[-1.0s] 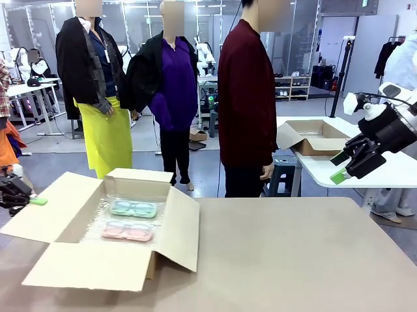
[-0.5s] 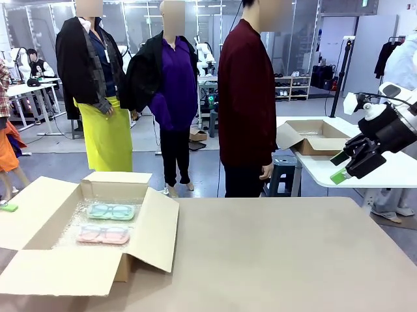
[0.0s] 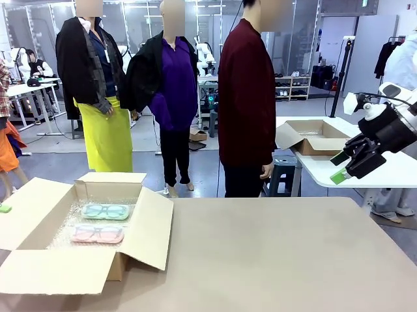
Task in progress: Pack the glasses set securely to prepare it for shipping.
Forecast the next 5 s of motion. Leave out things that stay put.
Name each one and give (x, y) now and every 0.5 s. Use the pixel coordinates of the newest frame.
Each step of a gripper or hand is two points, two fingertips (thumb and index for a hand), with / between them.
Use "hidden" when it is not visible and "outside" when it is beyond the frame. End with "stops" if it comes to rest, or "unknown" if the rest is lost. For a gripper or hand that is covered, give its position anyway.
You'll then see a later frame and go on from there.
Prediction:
empty cardboard box with bubble wrap lining: (315, 138) (315, 138) (314, 138) (311, 137) (308, 137) (265, 156) (231, 189) (207, 225) (204, 233) stops
hand on the left: (270, 174)/(262, 177) (276, 160)/(269, 165) (278, 151)/(272, 158) (274, 147)/(268, 158) (271, 144)/(265, 158) (232, 146)/(216, 172) (198, 157)/(181, 175) (171, 169)/(159, 176) (196, 164)/(189, 170) (243, 172)/(237, 177) (261, 176)/(255, 181)
hand on the right: outside outside (289, 116)/(294, 115) (297, 117)/(302, 116) (306, 119)/(310, 117) (286, 138)/(291, 136) (260, 162)/(266, 160) (237, 183)/(244, 181) (248, 180)/(249, 185) (258, 162)/(259, 165) outside
robot's left gripper: (6, 213)/(6, 214) (1, 204)/(2, 216) outside outside outside outside (5, 153)/(2, 170) outside/(6, 137) (11, 164)/(20, 152) (19, 174)/(28, 158) (19, 174)/(28, 157)

